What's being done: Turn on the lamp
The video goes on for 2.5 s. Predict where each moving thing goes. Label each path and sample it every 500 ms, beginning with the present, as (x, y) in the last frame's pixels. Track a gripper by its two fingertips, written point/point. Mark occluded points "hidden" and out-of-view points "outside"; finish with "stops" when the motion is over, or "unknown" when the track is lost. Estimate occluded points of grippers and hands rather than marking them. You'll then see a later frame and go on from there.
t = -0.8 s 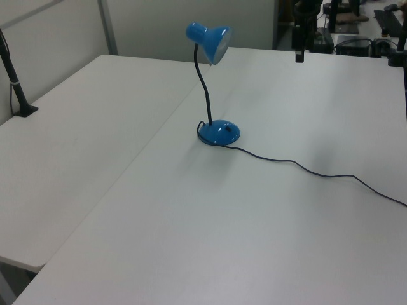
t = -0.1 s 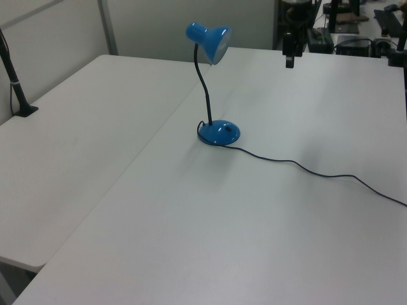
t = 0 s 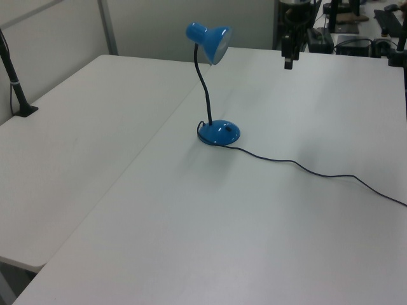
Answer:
robot gripper: (287, 69)/(288, 68) (259, 96)/(259, 95) (238, 117)/(238, 115) (229, 125)/(230, 124) (224, 128)/(225, 127) (231, 118)/(232, 117)

